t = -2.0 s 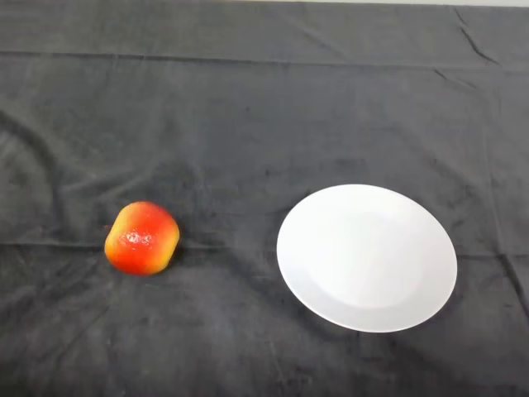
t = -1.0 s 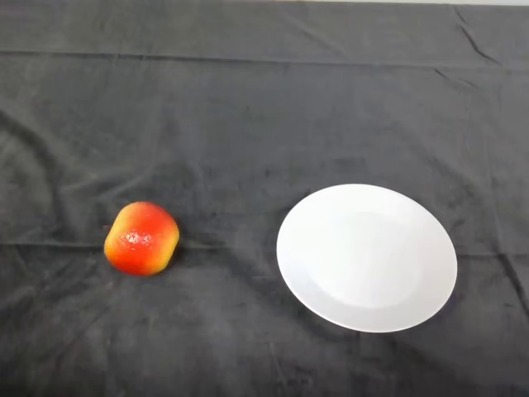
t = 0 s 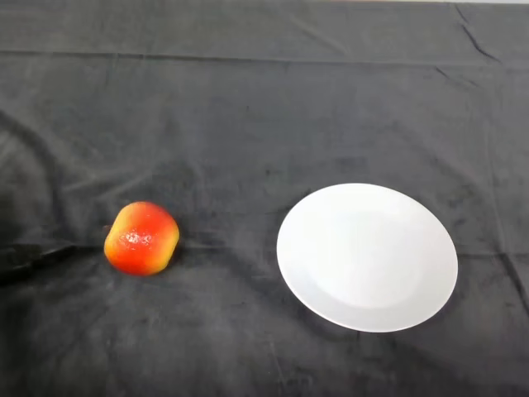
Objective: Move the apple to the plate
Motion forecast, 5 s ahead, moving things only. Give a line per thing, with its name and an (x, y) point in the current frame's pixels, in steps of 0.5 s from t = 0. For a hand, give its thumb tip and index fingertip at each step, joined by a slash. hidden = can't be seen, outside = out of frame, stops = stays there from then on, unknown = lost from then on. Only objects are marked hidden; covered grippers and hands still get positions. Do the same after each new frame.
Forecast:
red and yellow apple: (142, 238) (151, 237) (157, 244) (157, 237) (160, 232) (195, 231) (255, 200) (329, 232) (353, 261) (422, 213) (341, 248)
black robot hand: (76, 249)/(0, 153) (135, 275)/(26, 155) (157, 289)/(74, 154) (174, 286)/(111, 145) (184, 273)/(178, 191) (216, 274)/(219, 191) (277, 246)/(283, 151) (336, 282)/(369, 188) (345, 311)/(394, 212) (344, 304)/(386, 152) (325, 294)/(363, 141)

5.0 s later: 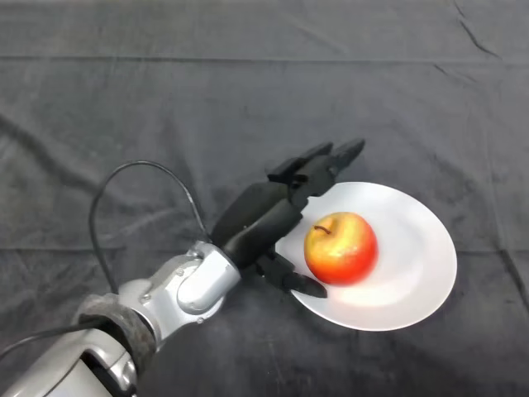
red and yellow apple: (341, 248) (318, 241) (326, 237) (317, 241) stops
black robot hand: (325, 294)/(363, 141) (302, 284)/(336, 131) (239, 287)/(251, 131) (204, 276)/(203, 122) (141, 261)/(86, 108) (122, 247)/(2, 114) (32, 225)/(0, 112) outside outside outside outside

